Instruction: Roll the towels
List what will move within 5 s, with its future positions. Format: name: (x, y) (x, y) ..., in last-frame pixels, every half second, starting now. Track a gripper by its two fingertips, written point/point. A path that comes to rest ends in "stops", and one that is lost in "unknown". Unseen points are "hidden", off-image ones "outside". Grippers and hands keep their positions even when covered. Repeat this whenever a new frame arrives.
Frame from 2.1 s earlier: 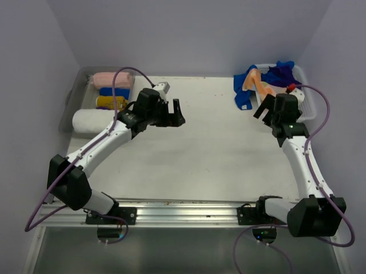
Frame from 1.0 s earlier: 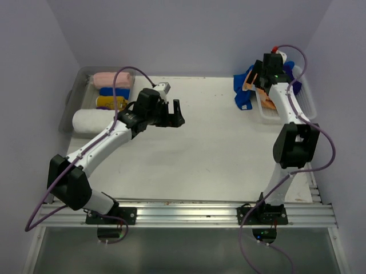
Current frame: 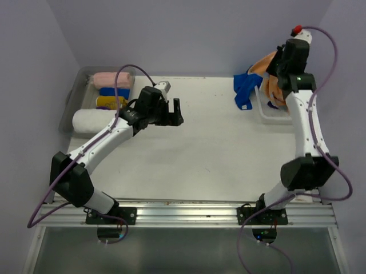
orange polka-dot towel: (272, 81) (244, 111) (227, 130) (210, 149) (202, 154) (201, 146) (201, 146) stops
robot's left gripper: (165, 120)/(183, 121) (146, 110)/(164, 106) (140, 115)/(158, 110) (143, 150)/(159, 147) (148, 148)/(152, 147) (150, 147)/(150, 147) stops
robot's right gripper: (272, 65)/(272, 65) (245, 72)/(245, 72) (204, 130)/(217, 129) (231, 163)/(241, 165) (231, 165)/(240, 168) (230, 142)/(238, 146) (240, 163)/(249, 168) (238, 163)/(244, 168) (245, 164)/(245, 164) (243, 159)/(251, 165) (242, 159)/(249, 164)

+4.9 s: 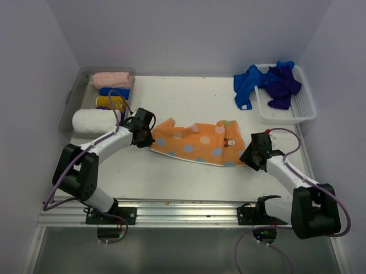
orange polka-dot towel: (199, 143) (199, 143) (200, 137) (201, 129) (209, 120) (204, 142) (202, 149) (205, 141) (205, 129) (208, 134) (207, 159)
robot's left gripper: (149, 145)/(150, 145) (149, 145)/(150, 145) (149, 145)/(149, 145) (150, 129)/(150, 129) (137, 98)/(137, 98) (132, 121)/(132, 121) (144, 134)/(145, 134) (152, 124)/(152, 124) (148, 117)/(148, 117) (137, 121)/(137, 121) (140, 141)/(140, 141)
robot's right gripper: (242, 160)/(249, 164) (240, 160)/(247, 165) (243, 163)/(243, 163) (255, 134)/(255, 134) (280, 118)/(280, 118) (279, 136)/(279, 136) (250, 131)/(250, 131) (255, 119)/(255, 119) (266, 116)/(266, 116) (279, 130)/(279, 130) (269, 143)/(269, 143)

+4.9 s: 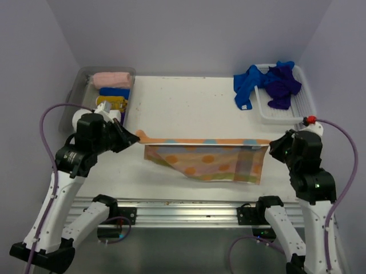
orange polka-dot towel: (207, 160) (204, 155) (203, 152) (203, 151) (203, 151) (203, 154) (204, 157) (204, 160) (205, 161) (204, 161) (198, 160)
robot's left gripper: (138, 138)/(138, 138) (150, 134)/(157, 130) (154, 129)/(160, 125) (154, 125)/(164, 120) (161, 124)/(161, 124) (158, 123)/(158, 123) (154, 141)/(154, 141) (153, 150)/(153, 150) (146, 156)/(158, 153) (158, 142)/(162, 142) (161, 158)/(164, 158)
robot's right gripper: (273, 142)/(273, 142) (257, 136)/(257, 136) (257, 131)/(257, 131) (257, 131)/(257, 131) (257, 131)/(257, 131) (260, 130)/(260, 130) (259, 155)/(259, 155) (262, 159)/(262, 159) (258, 163)/(263, 166) (255, 154)/(257, 155) (247, 159)/(250, 160)

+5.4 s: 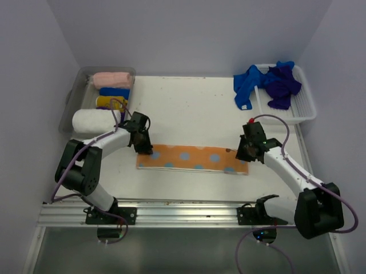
orange polka-dot towel: (193, 159) (193, 159) (193, 159) (194, 159) (203, 159) (205, 160) (198, 162) (194, 164) stops
robot's left gripper: (150, 153)/(153, 152) (164, 146)/(167, 145) (162, 147)/(165, 147) (154, 149)/(156, 149) (165, 151)/(167, 151) (177, 158)/(180, 158) (154, 161)/(154, 161) (162, 162)/(162, 162) (164, 161)/(164, 161) (164, 161)/(164, 161) (164, 151)/(164, 151)
robot's right gripper: (237, 157)/(239, 157) (232, 153)/(234, 154) (246, 155)/(254, 158) (244, 161)/(250, 164) (254, 157)/(254, 157) (236, 143)/(236, 143) (207, 150)/(207, 150) (181, 157)/(181, 157) (174, 160)/(174, 160) (165, 162)/(172, 161) (208, 145)/(209, 145)

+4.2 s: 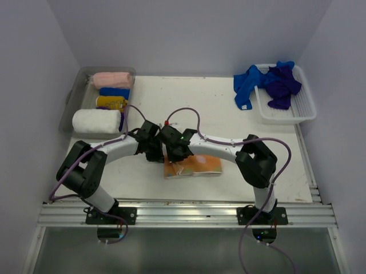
orange polka-dot towel: (192, 166) (192, 165) (192, 164) (191, 161) (188, 156) (189, 154) (190, 155) (192, 157) stops
robot's left gripper: (164, 161)/(164, 161) (161, 160)/(161, 160) (174, 153)/(174, 153) (175, 158)/(175, 158) (185, 135)/(185, 135) (183, 144)/(183, 144) (186, 168)/(186, 168) (182, 168)/(182, 168) (180, 178)/(180, 178) (166, 159)/(166, 159) (168, 158)/(168, 158)
robot's right gripper: (173, 161)/(173, 161) (168, 159)/(176, 158) (211, 150)/(212, 150) (215, 157)/(216, 157) (206, 177)/(207, 177) (200, 162)/(200, 162) (205, 167)/(205, 167) (201, 172)/(201, 172) (200, 177)/(200, 177) (189, 179)/(195, 175) (190, 182)/(192, 181)

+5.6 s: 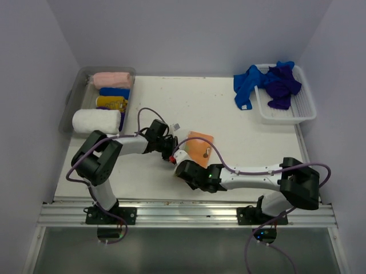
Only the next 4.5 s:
orange polka-dot towel: (194, 156) (195, 154) (195, 155) (195, 154) (195, 154) (196, 152) (197, 152) (199, 151) (201, 149) (202, 148)
robot's left gripper: (184, 162)/(184, 162) (184, 163)/(184, 163) (178, 158)/(178, 158) (174, 156)/(174, 156) (181, 160)/(181, 160) (181, 162)/(181, 162) (182, 159)/(182, 159) (184, 154)/(184, 154) stops
robot's right gripper: (190, 178)/(191, 178) (193, 163)/(193, 163) (193, 161)/(193, 161) (192, 160)/(192, 160) (192, 160)/(192, 160) (193, 161)/(196, 159) (197, 161)/(198, 160) (199, 162)/(199, 162) (195, 166)/(205, 161) (193, 167)/(202, 157)

